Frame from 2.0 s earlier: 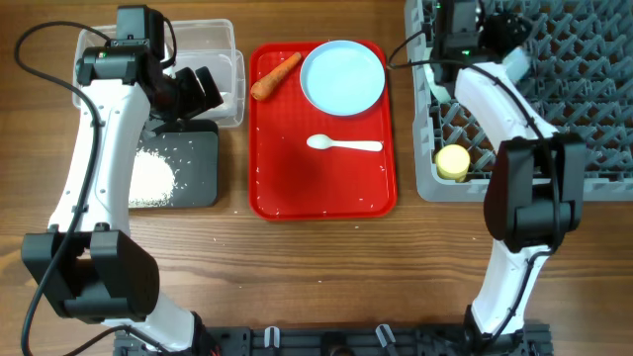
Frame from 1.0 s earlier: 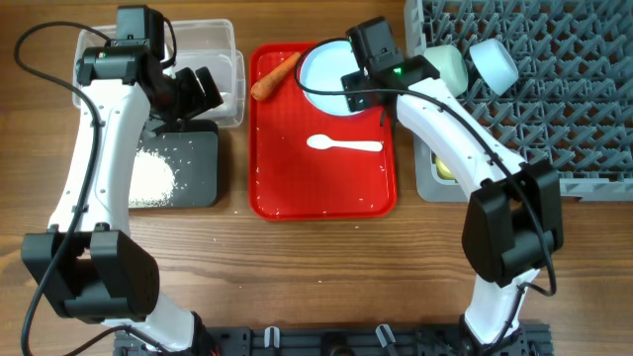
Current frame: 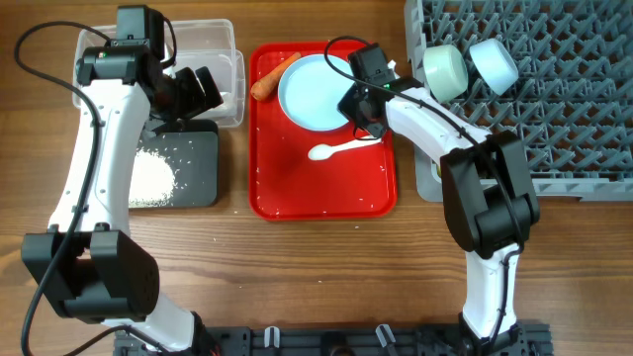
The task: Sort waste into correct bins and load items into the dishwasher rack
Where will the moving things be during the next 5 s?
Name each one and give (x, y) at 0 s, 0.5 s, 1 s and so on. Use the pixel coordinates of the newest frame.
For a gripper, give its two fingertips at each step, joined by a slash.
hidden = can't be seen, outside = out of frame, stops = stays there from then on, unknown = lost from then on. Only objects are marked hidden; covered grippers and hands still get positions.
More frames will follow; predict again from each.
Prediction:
light blue plate: (319, 92) (393, 52) (519, 36) (565, 65) (560, 75) stops
robot's right gripper: (355, 114)/(355, 114) (412, 40)/(413, 40) outside (615, 45)/(616, 45) outside (319, 117)/(363, 135) (305, 140)/(334, 162) (319, 135)/(327, 141) (324, 120)/(354, 102) (325, 136)/(336, 129) (342, 146)/(343, 146)

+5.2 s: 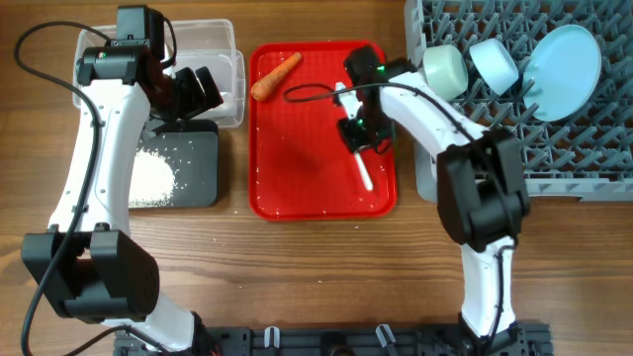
white plastic spoon: (357, 155) (496, 136) (491, 145) (483, 148) stops
carrot: (275, 76) (275, 76) (275, 76) (275, 76) (275, 76) (275, 76) (278, 78) (278, 84) (139, 107) (147, 179) (148, 178)
brown food scrap: hidden hidden hidden hidden (107, 160) (107, 160) (107, 160) (107, 160) (107, 160) (132, 145) (148, 140)
robot's left gripper: (170, 123)/(216, 101) (170, 123)/(216, 101) (170, 123)/(216, 101) (170, 119)/(216, 98) (248, 15)/(303, 33) (261, 49)/(294, 70) (268, 87)/(294, 99) (291, 116)/(302, 119) (149, 126)/(163, 122) (159, 199)/(172, 184) (127, 155)/(158, 125)
robot's right gripper: (355, 150)/(356, 149) (522, 107)/(524, 107) (490, 116)/(521, 114) (452, 91)/(498, 97) (451, 93)/(497, 100) (450, 98)/(496, 106) (450, 99)/(496, 107) (450, 99)/(496, 107) (450, 96)/(496, 104) (451, 92)/(497, 99) (453, 93)/(494, 99)

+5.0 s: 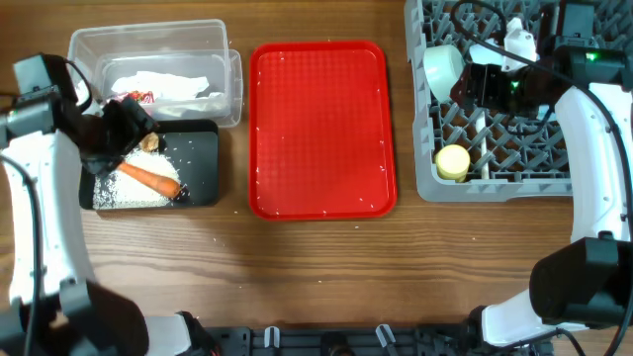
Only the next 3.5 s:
robot's left gripper: (127, 155)/(158, 125) (157, 123)/(208, 113) (157, 124)/(208, 114) (157, 123)/(208, 113) (157, 123)/(208, 113) (188, 125)/(241, 140) (186, 183)/(239, 197) (185, 185)/(237, 198)
robot's right gripper: (453, 93)/(494, 99) (511, 123)/(586, 117) (480, 133)/(547, 122) (449, 185)/(504, 176) stops

